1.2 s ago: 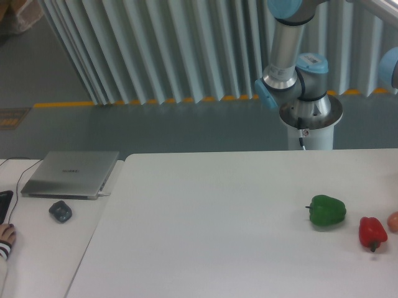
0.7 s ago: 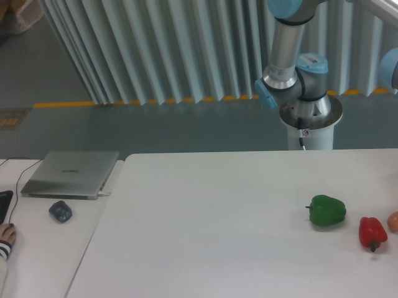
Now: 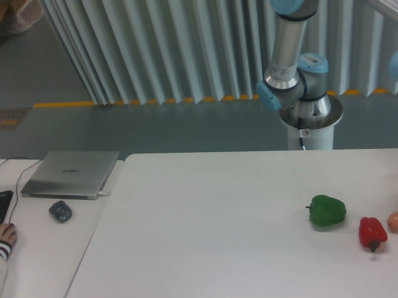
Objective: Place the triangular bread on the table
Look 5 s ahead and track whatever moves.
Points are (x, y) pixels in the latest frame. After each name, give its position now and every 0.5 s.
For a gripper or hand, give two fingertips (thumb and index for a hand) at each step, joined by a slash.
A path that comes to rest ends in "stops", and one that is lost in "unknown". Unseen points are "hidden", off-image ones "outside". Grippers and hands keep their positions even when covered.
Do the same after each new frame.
black computer mouse: (6, 233) (5, 233) (5, 232) (4, 234) (3, 237) stops
human hand: (0, 231)/(7, 225) (0, 232)/(7, 226) (0, 232)/(6, 226) outside outside outside outside outside (0, 238)/(7, 232) stops

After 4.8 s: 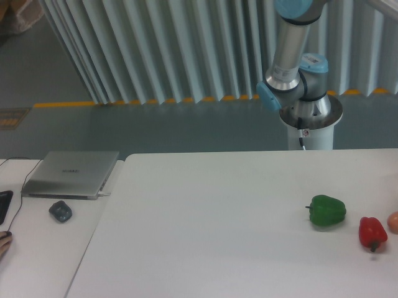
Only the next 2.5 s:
triangular bread: hidden (393, 240) (386, 262) (385, 266) stops
red bell pepper: (372, 233) (371, 232) (368, 229) (368, 226) stops
gripper: outside outside outside/(388, 242) outside/(392, 233) outside outside

